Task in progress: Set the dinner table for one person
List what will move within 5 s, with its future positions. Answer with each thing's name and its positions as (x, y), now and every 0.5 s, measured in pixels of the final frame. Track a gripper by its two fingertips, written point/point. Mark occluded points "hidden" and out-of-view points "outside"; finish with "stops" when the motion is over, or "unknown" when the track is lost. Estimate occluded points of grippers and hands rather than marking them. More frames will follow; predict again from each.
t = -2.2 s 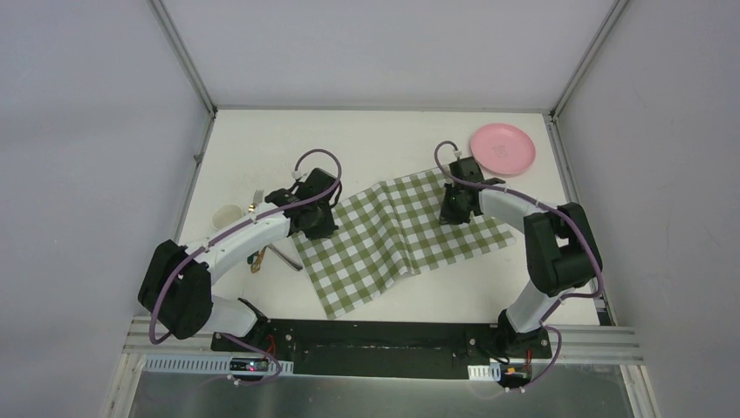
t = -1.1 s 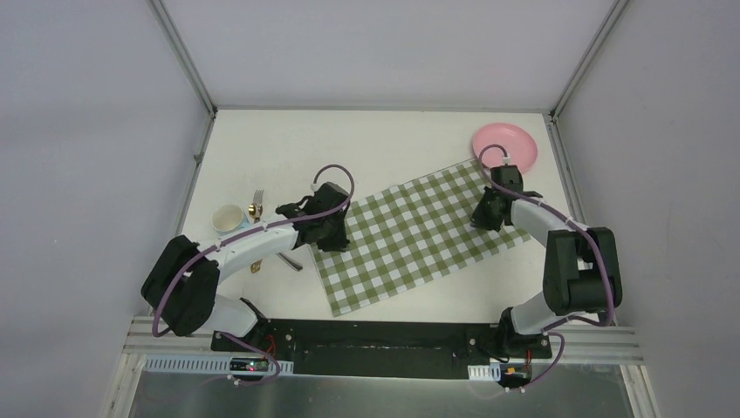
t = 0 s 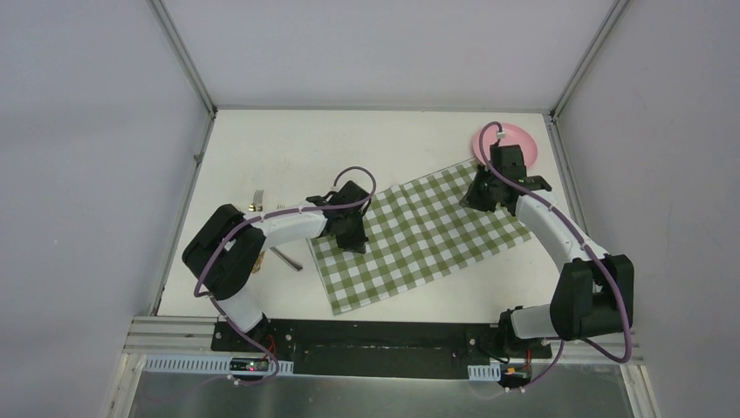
robot's left gripper: (360, 249)/(360, 249) (342, 249)/(342, 249) (333, 248)/(333, 248) (330, 245)/(330, 245) (327, 241)/(327, 241) (320, 232)/(320, 232) (320, 231)/(320, 231) (321, 229)/(321, 229) (326, 226)/(326, 226) (331, 222)/(331, 222) (330, 220)/(330, 220)
robot's right gripper: (462, 202)/(462, 202) (462, 203)/(462, 203) (462, 204)/(462, 204) (462, 207)/(462, 207) (462, 206)/(462, 206) (459, 211)/(459, 211) (465, 226)/(465, 226) (471, 237)/(471, 237) (462, 243)/(474, 250) (481, 233)/(498, 240) (500, 235)/(517, 244)

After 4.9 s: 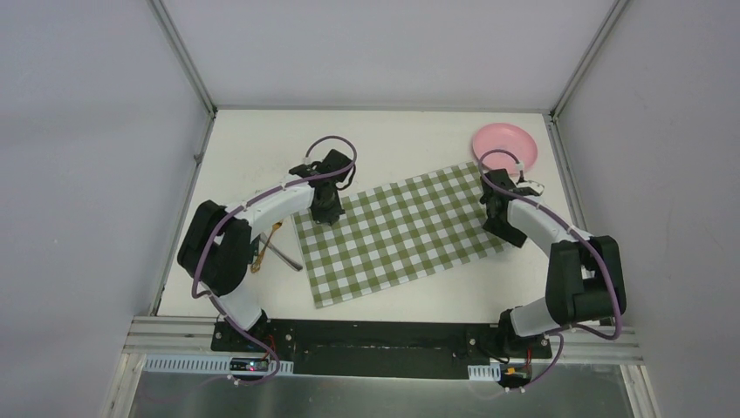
robot's right gripper: (500, 234)/(519, 243) (503, 245)/(503, 245) (512, 259)/(512, 259) (516, 269)/(516, 269) (501, 234)/(501, 234) (469, 224)/(469, 224) (458, 203)/(458, 203) (458, 208)/(458, 208) (460, 208)/(460, 208) (468, 208)/(468, 208) (474, 208)/(474, 208)

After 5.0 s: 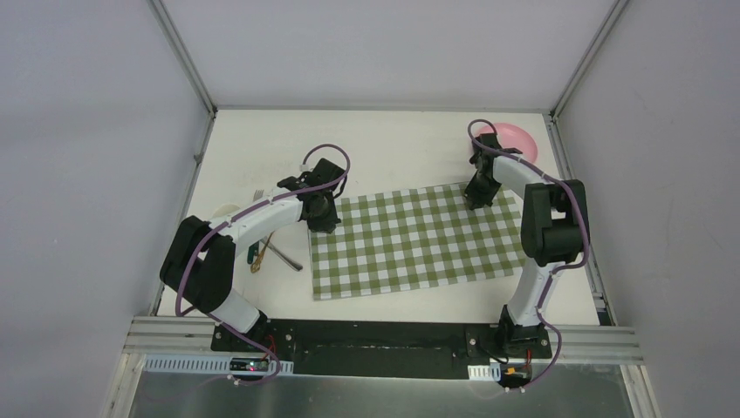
robot's left gripper: (331, 228)/(331, 228) (331, 226)/(331, 226) (335, 224)/(335, 224) (334, 222)/(334, 222) (329, 220)/(329, 220) (326, 214)/(326, 214) (322, 216)/(326, 215) (306, 200)/(306, 200) (295, 203)/(295, 203) (285, 206)/(287, 206) (286, 209)/(287, 209)
robot's right gripper: (474, 208)/(474, 208) (467, 202)/(467, 202) (450, 194)/(450, 194) (451, 193)/(451, 193) (451, 193)/(451, 193) (452, 194)/(452, 194) (451, 194)/(451, 194) (440, 197)/(442, 198) (435, 205)/(438, 206) stops

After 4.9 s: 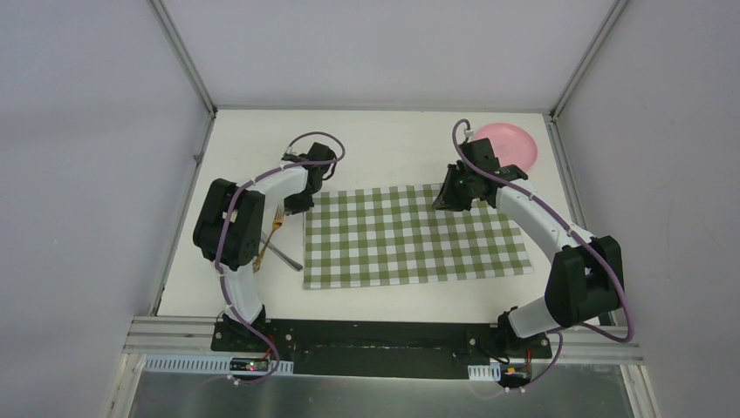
gold fork: (269, 238) (269, 238) (269, 238) (270, 237) (270, 234) (270, 228) (278, 223) (293, 220) (299, 219) (319, 223) (342, 228)
robot's left gripper: (286, 210)/(287, 210) (279, 208)/(281, 208) (277, 207)/(278, 207) (275, 208)/(277, 209) (274, 209)/(275, 209) (273, 209)/(273, 209) (279, 200)/(279, 200) (302, 197)/(302, 197) (309, 193)/(309, 193) (329, 192)/(329, 192) (355, 196)/(355, 196)

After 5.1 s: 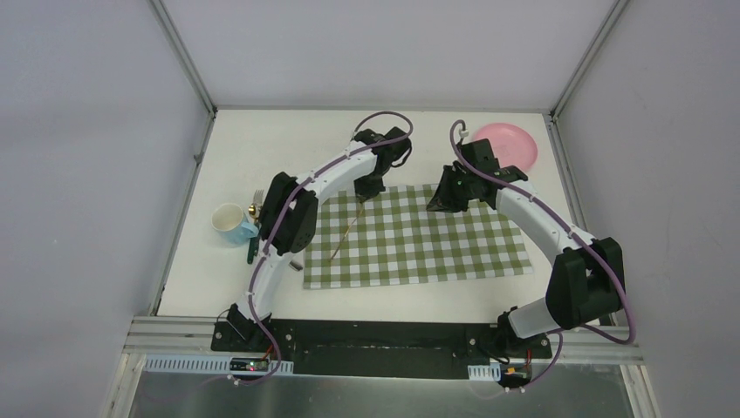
gold fork: (348, 230) (344, 232) (340, 234) (337, 236) (333, 239) (337, 240) stops
robot's left gripper: (357, 198)/(357, 198) (341, 201)/(341, 201) (338, 204)/(338, 204) (333, 206)/(333, 206) (329, 208)/(329, 208) (333, 209)/(333, 209) (327, 206)/(339, 202) (298, 183)/(304, 180) (253, 209)/(267, 202) (247, 205)/(261, 198) (264, 204)/(276, 199)
robot's right gripper: (429, 207)/(430, 208) (432, 206)/(433, 207) (432, 206)/(433, 207) (431, 207)/(432, 207) (431, 209)/(432, 209) (430, 209)/(431, 210) (429, 210)/(431, 211) (428, 214)/(430, 215) (427, 214)/(429, 215) (430, 214)/(431, 215) (473, 178)/(475, 179)

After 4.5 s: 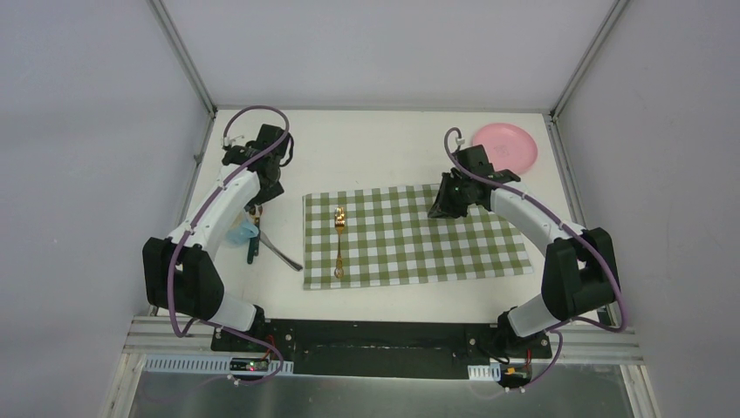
pink plate: (504, 149) (504, 149) (504, 149) (504, 149) (504, 149) (504, 149) (504, 149) (493, 148) (478, 147) (465, 145) (441, 178)
robot's left gripper: (248, 205)/(262, 198) (264, 204)/(276, 199) (281, 202)/(292, 198) (304, 205)/(315, 201) (307, 203)/(317, 200) stops
robot's right gripper: (431, 214)/(432, 215) (476, 176)/(479, 177) (494, 167)/(507, 172) (501, 143)/(513, 151) (519, 154)/(530, 163) (528, 165)/(537, 175) (517, 166)/(525, 175) (518, 164)/(518, 164) (512, 164)/(512, 164) (494, 159)/(494, 159) (480, 170)/(480, 170)

